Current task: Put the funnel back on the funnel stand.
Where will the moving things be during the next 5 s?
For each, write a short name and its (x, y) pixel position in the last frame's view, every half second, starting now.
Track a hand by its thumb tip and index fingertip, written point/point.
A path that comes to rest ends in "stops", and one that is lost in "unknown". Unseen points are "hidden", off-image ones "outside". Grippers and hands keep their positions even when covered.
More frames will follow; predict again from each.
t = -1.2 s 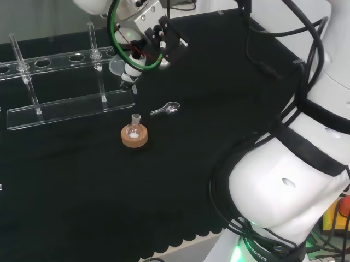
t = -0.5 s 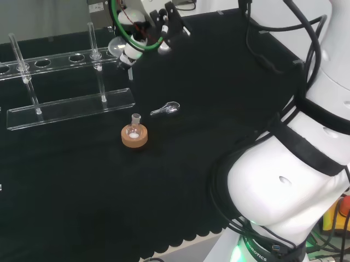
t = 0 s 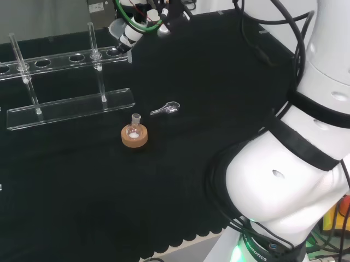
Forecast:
translucent plastic funnel: (122, 36) (118, 26) (113, 22) (110, 24) (111, 27) (112, 32) (112, 36) (111, 39) (111, 44) (113, 48) (112, 47)
white robot hand: (121, 49)/(128, 34) (117, 38)/(123, 24) (112, 32)/(119, 18) (110, 34)/(116, 21) (111, 37)/(117, 23) (111, 41)/(117, 28) (111, 45)/(117, 31) (111, 49)/(117, 35) (112, 49)/(118, 33) (113, 46)/(121, 28) (119, 45)/(129, 26)

